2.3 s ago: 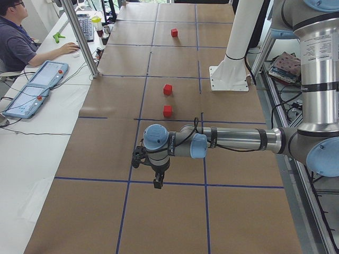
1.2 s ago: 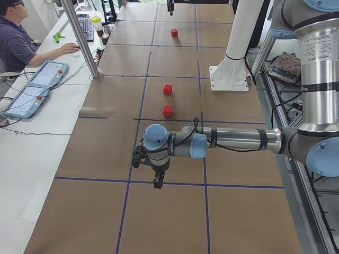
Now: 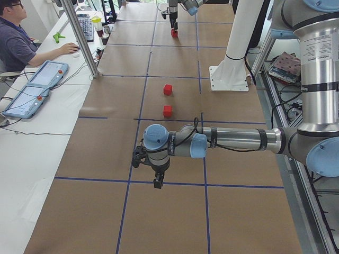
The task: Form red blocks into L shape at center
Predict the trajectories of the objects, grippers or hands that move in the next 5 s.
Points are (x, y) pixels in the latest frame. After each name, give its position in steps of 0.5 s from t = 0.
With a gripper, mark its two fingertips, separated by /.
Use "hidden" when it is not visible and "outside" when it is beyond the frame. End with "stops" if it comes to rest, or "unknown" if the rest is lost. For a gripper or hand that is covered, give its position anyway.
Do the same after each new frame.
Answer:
red block: (174, 33) (174, 33) (173, 36) (169, 47) (164, 58) (166, 65) (169, 72) (170, 75) stops
robot's right gripper: (176, 35)/(173, 30) (177, 38)/(174, 33) (175, 38)/(174, 35) (169, 45)/(167, 42) (166, 62)/(166, 58) (169, 76)/(169, 72) (170, 79)/(171, 75) (171, 79)/(171, 75) (171, 80)/(172, 75) (172, 80)/(172, 75) (171, 79)/(172, 72)

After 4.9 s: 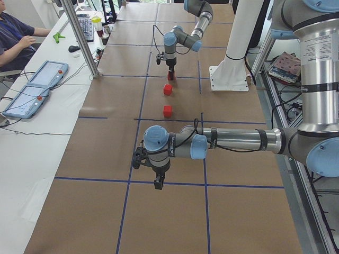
robot's left gripper: (161, 185)/(165, 167) (160, 185)/(165, 167) (159, 181)/(164, 164) (148, 170)/(155, 153) (134, 150)/(143, 135) (145, 114)/(152, 102) (163, 91)/(168, 80) (167, 88)/(169, 79) (166, 91)/(168, 82) (164, 94)/(166, 86) (164, 94)/(166, 87)
robot's right gripper: (172, 80)/(172, 74) (163, 71)/(164, 64) (151, 45)/(152, 40) (153, 22)/(151, 17) (169, 8)/(166, 4) (179, 5)/(177, 1) stops

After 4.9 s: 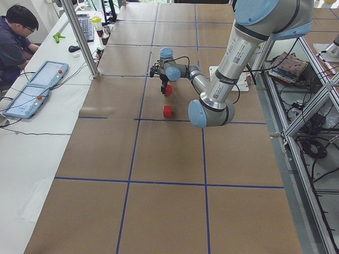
red block: (168, 89) (164, 84) (161, 79) (159, 75) (161, 75) (163, 75) stops
robot's left gripper: (164, 94)/(166, 87) (164, 92)/(165, 87) (159, 84)/(159, 79) (155, 79)/(155, 74) (159, 78)/(158, 74) (161, 79)/(160, 74) stops

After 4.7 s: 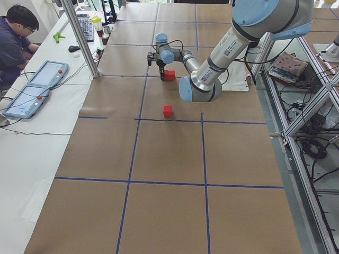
robot's left gripper: (162, 80)/(161, 75) (162, 80)/(161, 75) (162, 80)/(161, 75) (162, 80)/(161, 75) (162, 80)/(161, 75) (162, 80)/(161, 75) (162, 81)/(161, 75) (161, 77)/(161, 70) (158, 76)/(158, 67) (157, 94)/(157, 85) (158, 109)/(159, 99)

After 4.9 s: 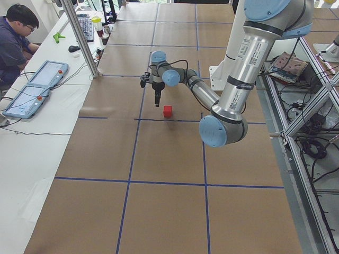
red block: (167, 111) (167, 111) (167, 111) (167, 111) (167, 111) (165, 106) (162, 98) (163, 90) (165, 82) (164, 79) (164, 78)
robot's left gripper: (157, 106)/(159, 97) (158, 112)/(160, 102) (160, 113)/(162, 103) (162, 116)/(164, 106) (164, 116)/(166, 107) (167, 114)/(167, 108) (163, 103)/(159, 98) (165, 93)/(157, 91) (168, 86)/(161, 85) (168, 82)/(161, 82) (168, 82)/(161, 82)

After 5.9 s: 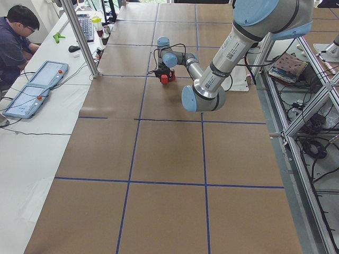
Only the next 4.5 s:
robot's left gripper: (168, 82)/(161, 82) (169, 82)/(160, 81) (171, 80)/(159, 79) (173, 79)/(162, 76) (166, 98)/(159, 89) (149, 130)/(151, 118) (145, 174)/(152, 157) (154, 191)/(160, 172) (154, 187)/(159, 168) (155, 187)/(161, 168)

